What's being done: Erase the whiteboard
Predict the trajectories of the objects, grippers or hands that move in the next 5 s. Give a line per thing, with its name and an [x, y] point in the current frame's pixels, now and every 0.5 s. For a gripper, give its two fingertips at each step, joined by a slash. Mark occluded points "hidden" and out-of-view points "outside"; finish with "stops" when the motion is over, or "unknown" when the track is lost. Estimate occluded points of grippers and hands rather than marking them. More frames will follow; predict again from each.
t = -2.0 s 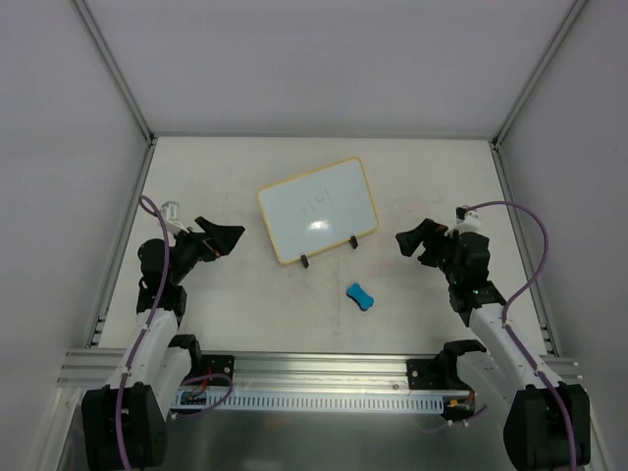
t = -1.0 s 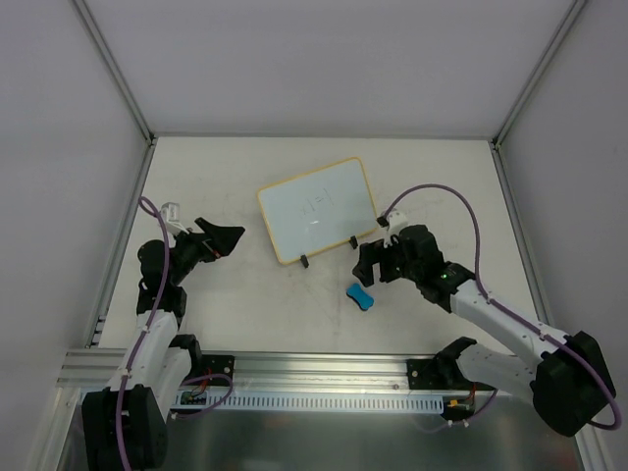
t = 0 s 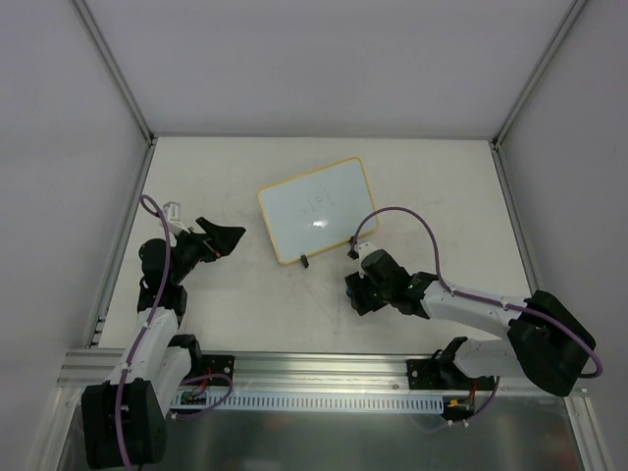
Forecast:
blue bone-shaped eraser: [360, 296] [360, 296] [358, 295] [355, 283] [344, 248] [331, 217] [319, 208] [312, 204] [308, 206] [305, 211] [301, 215]
left gripper: [246, 230]/[240, 235] [246, 230]/[240, 235] [247, 230]/[241, 235] [251, 229]/[245, 235] [260, 220]/[254, 225] [265, 205]/[260, 209] [267, 199]/[263, 203] [268, 198]/[266, 201] [271, 198]/[269, 201] stops
right gripper: [353, 305]/[365, 294] [353, 304]/[364, 293] [354, 300]/[362, 291] [351, 289]/[359, 279] [340, 255]/[348, 244] [327, 224]/[335, 213] [315, 215]/[323, 204] [308, 210]/[316, 199] [304, 212]/[312, 201] [301, 217]/[309, 206] [297, 220]/[305, 210]

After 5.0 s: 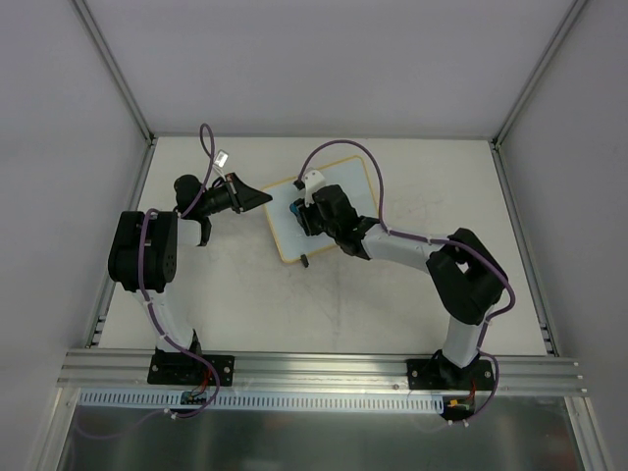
blue bone-shaped eraser: [301, 215] [302, 213] [334, 187] [340, 187] [329, 196] [305, 219] [311, 234] [351, 288] [357, 296] [324, 233] [325, 202]
right gripper: [297, 220]/[305, 210] [298, 219]/[306, 209] [330, 192]/[339, 184] [336, 192]/[345, 184] [325, 201]/[334, 193] [301, 224]/[309, 215] [307, 239]/[316, 230] [347, 291]/[356, 285] [353, 299]/[362, 292] [321, 237]/[329, 229] [321, 206]/[330, 198]

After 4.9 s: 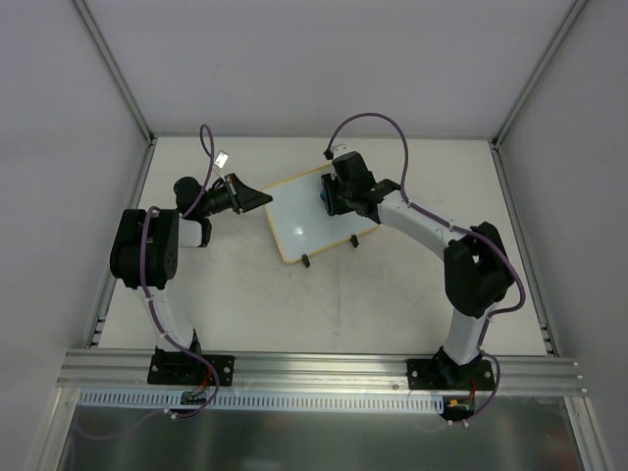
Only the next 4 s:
blue bone-shaped eraser: [328, 201] [318, 204] [295, 230] [334, 246] [354, 289] [356, 295] stops
left gripper: [273, 197]/[271, 200] [273, 197]/[271, 200] [273, 197]/[271, 200] [273, 197]/[271, 200] [273, 197]/[271, 200] [273, 199]/[271, 202] [271, 200]/[267, 204] [260, 207]/[255, 212] [258, 227]/[252, 234]
right gripper: [324, 205]/[333, 197] [314, 208]/[323, 200] [291, 234]/[300, 226] [329, 251]/[339, 242] [350, 292]/[359, 285] [350, 304]/[363, 292] [350, 307]/[364, 292] [353, 287]/[365, 292] [362, 273]/[373, 296]

